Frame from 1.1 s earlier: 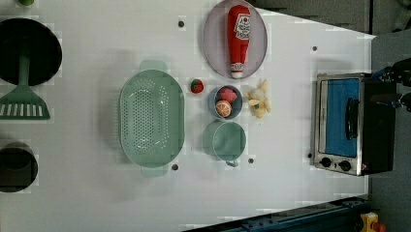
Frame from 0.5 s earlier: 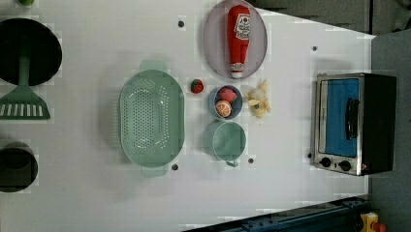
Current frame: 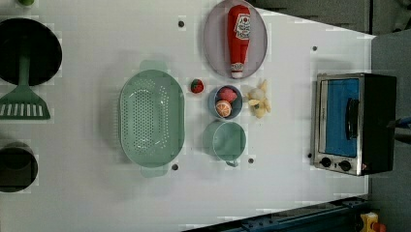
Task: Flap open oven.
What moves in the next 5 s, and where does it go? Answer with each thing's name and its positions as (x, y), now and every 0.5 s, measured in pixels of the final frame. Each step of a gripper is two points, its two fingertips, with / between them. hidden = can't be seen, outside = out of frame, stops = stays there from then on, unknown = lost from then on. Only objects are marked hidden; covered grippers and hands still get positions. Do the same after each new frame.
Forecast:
blue oven door with black handle: (342, 118) (342, 118) (342, 118) (342, 118) (342, 118) (341, 118) (339, 118) (336, 117) (326, 117) (310, 117) (306, 117)
robot gripper: (387, 126)/(389, 124) (379, 134)/(380, 131) (383, 130)/(383, 126) (373, 128)/(373, 124) (363, 126)/(363, 122) (353, 124)/(353, 120) (343, 123)/(344, 119) (334, 121)/(334, 118) (315, 120)/(315, 117) (289, 122)/(289, 118) (291, 118)/(290, 114)

